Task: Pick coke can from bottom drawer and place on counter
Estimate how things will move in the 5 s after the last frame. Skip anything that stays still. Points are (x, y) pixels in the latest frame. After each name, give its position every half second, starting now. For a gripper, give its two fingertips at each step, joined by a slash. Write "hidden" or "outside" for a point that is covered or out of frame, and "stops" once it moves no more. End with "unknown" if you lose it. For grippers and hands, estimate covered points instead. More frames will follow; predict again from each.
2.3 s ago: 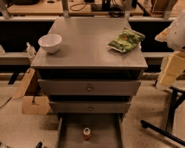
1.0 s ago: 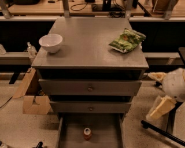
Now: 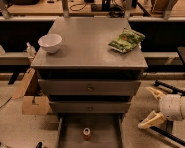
robot gripper: (147, 88)/(139, 126) (138, 95)/(130, 132) (129, 103)/(121, 138) (121, 109)/(115, 142) (117, 111)/(112, 143) (105, 115)/(101, 146) (95, 120)/(92, 147) (89, 122)/(86, 147) (84, 124)/(82, 146) (81, 128)/(79, 143) (83, 130)/(82, 142)

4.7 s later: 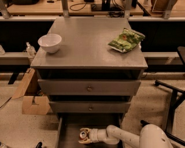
red coke can: (84, 137) (90, 137) (96, 138) (109, 124) (121, 108) (123, 100) (122, 96) (118, 70) (114, 43) (109, 30) (103, 18)
robot gripper: (80, 130)/(79, 142) (85, 130)/(84, 142) (90, 130)/(90, 142) (103, 114)/(103, 126) (115, 98)/(114, 109) (116, 89)/(115, 101) (116, 86)/(115, 98) (112, 58)/(110, 70) (109, 30)/(106, 42) (102, 18)/(99, 28) (96, 7)/(93, 14)

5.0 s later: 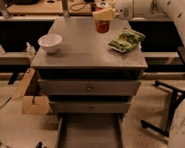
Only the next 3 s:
red coke can: (103, 18) (100, 19) (98, 20) (95, 24) (92, 26) (91, 26) (90, 26)
robot gripper: (96, 7)/(93, 14) (94, 9)/(91, 15) (92, 11)/(90, 15) (90, 16)/(87, 20) (87, 18)/(84, 23) (86, 18)/(83, 23) (86, 17)/(82, 24)

